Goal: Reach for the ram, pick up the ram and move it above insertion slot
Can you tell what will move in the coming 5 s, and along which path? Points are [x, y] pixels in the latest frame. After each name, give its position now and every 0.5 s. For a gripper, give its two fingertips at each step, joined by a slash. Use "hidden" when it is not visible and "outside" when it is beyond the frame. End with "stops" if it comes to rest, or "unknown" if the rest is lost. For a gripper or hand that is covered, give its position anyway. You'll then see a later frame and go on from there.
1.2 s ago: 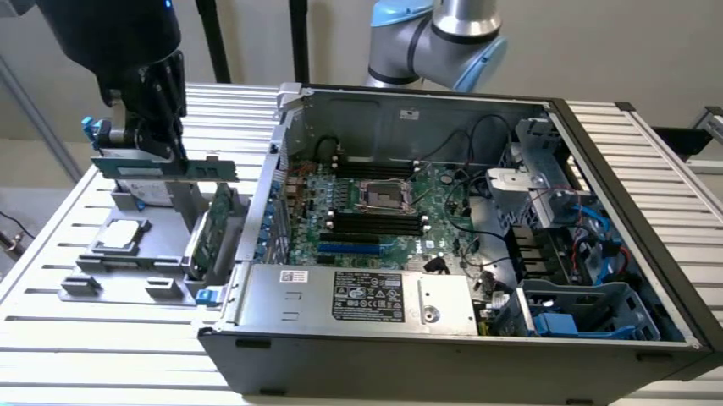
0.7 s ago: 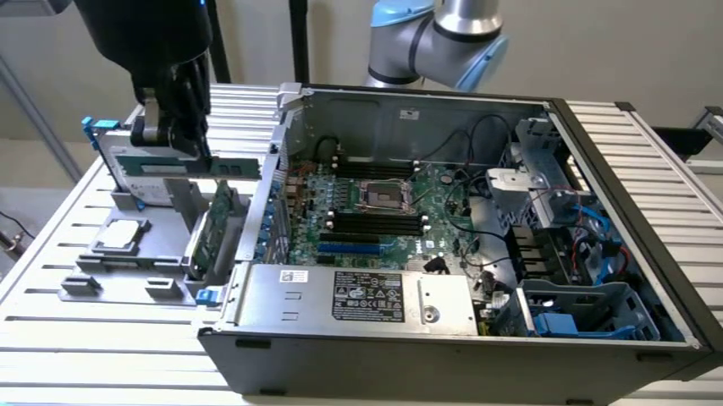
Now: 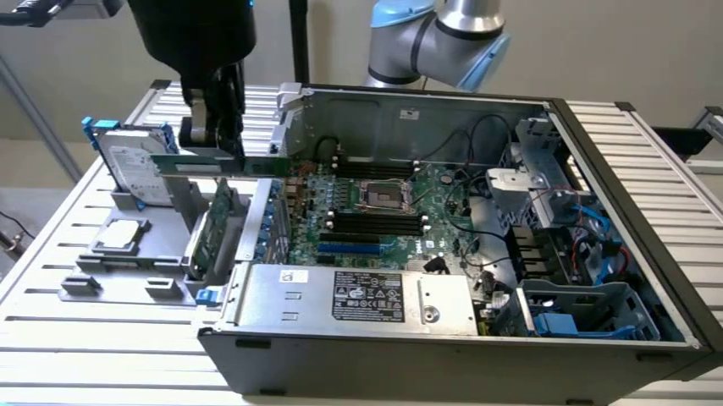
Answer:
green RAM stick: [221, 166] [245, 166] [269, 165] [291, 164] [308, 158] [323, 152] [338, 145] [353, 139] [367, 136] [380, 135] [387, 135]
gripper: [244, 165]/[243, 168] [268, 166]/[267, 169] [291, 166]/[291, 169] [313, 165]/[314, 168] [334, 159]/[334, 162] [346, 152]/[347, 155] [358, 145]/[358, 148] [369, 140]/[369, 142] [383, 137]/[383, 139] [395, 137]/[396, 139] [402, 137]/[402, 139]

